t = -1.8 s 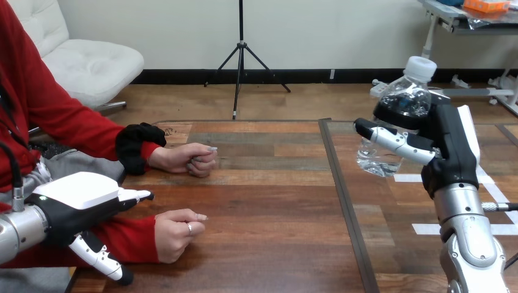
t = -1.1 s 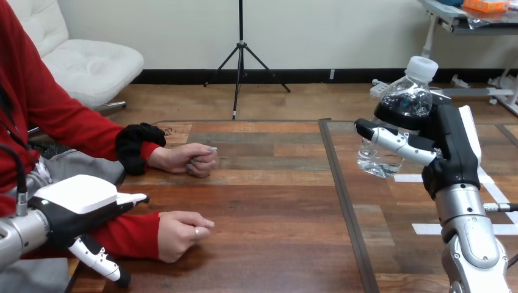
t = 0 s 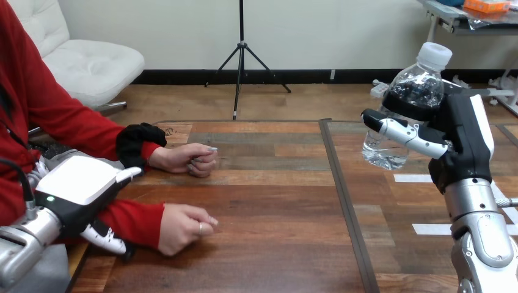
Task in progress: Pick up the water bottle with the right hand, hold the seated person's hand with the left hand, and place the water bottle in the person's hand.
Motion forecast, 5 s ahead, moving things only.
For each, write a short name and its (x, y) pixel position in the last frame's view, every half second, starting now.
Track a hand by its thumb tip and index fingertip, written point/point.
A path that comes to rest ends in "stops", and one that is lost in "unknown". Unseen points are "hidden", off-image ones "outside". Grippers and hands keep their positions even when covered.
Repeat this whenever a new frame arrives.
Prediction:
clear plastic water bottle: (406, 108) (412, 107) (417, 102) (410, 102) (404, 103) (394, 107) (373, 127) (354, 147) (341, 163) (326, 174) (308, 177)
left robot hand: (130, 253)/(142, 172) (133, 240)/(141, 172) (131, 236)/(138, 185) (134, 234)/(140, 185) (136, 233)/(142, 185) (140, 230)/(145, 184) (150, 223)/(152, 176) (160, 215)/(159, 168) (168, 212)/(168, 165) (175, 209)/(174, 163) (184, 210)/(183, 161)
right robot hand: (363, 115)/(384, 98) (368, 113)/(389, 96) (373, 109)/(394, 92) (366, 110)/(387, 93) (359, 111)/(379, 93) (350, 116)/(369, 98) (333, 137)/(350, 119) (317, 158)/(333, 140) (306, 174)/(321, 157) (292, 185)/(306, 168) (276, 189)/(289, 172)
human hand with ring on the right: (217, 223)/(209, 231) (218, 225)/(207, 232) (216, 227)/(206, 234) (218, 217)/(208, 225) (221, 208)/(211, 216) (223, 198)/(215, 207) (227, 186)/(219, 196) (231, 174)/(224, 185) (240, 168)/(232, 179) (243, 156)/(243, 171) (247, 147)/(257, 163)

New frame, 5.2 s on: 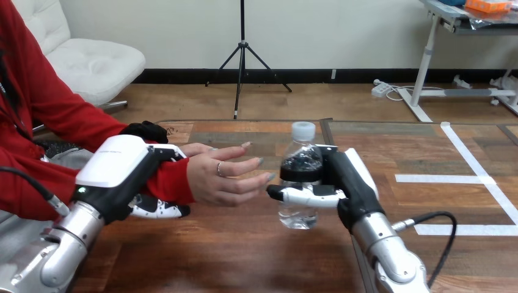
clear plastic water bottle: (300, 177) (291, 175) (282, 173) (274, 171) (269, 166) (264, 161) (259, 160) (254, 161) (253, 160) stops
left robot hand: (188, 210)/(187, 161) (196, 212)/(194, 161) (203, 213)/(201, 161) (210, 214)/(206, 161) (210, 213)/(206, 158) (210, 211)/(206, 155) (209, 210)/(205, 153) (208, 208)/(202, 152) (207, 206)/(200, 150) (209, 206)/(200, 149) (212, 209)/(199, 147)
right robot hand: (269, 190)/(282, 172) (265, 192)/(274, 170) (261, 194)/(265, 168) (256, 194)/(258, 166) (251, 190)/(253, 161) (246, 186)/(248, 156) (241, 186)/(243, 155) (237, 186)/(239, 155) (236, 185)/(238, 155) (235, 184)/(240, 148) (233, 180)/(246, 132)
human hand with ring on the right: (249, 145)/(262, 160) (255, 144)/(274, 159) (260, 143)/(285, 158) (263, 141)/(294, 156) (258, 136)/(290, 150) (253, 131)/(286, 144) (248, 129)/(278, 144) (246, 127)/(275, 142) (245, 126)/(278, 138) (244, 125)/(277, 136) (240, 124)/(274, 133)

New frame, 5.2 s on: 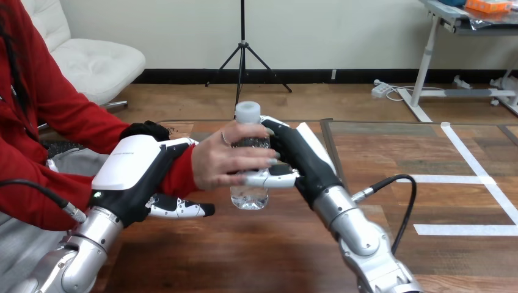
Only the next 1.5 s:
clear plastic water bottle: (249, 157) (245, 153) (240, 150) (236, 146)
left robot hand: (214, 210)/(198, 146) (217, 209)/(198, 137) (219, 208)/(198, 128) (222, 207)/(197, 121)
right robot hand: (232, 178)/(248, 125) (244, 169)/(262, 120) (255, 161)/(277, 114) (265, 154)/(288, 110)
human hand with ring on the right: (239, 123)/(273, 132) (233, 122)/(266, 125) (227, 120)/(260, 119) (222, 119)/(255, 113)

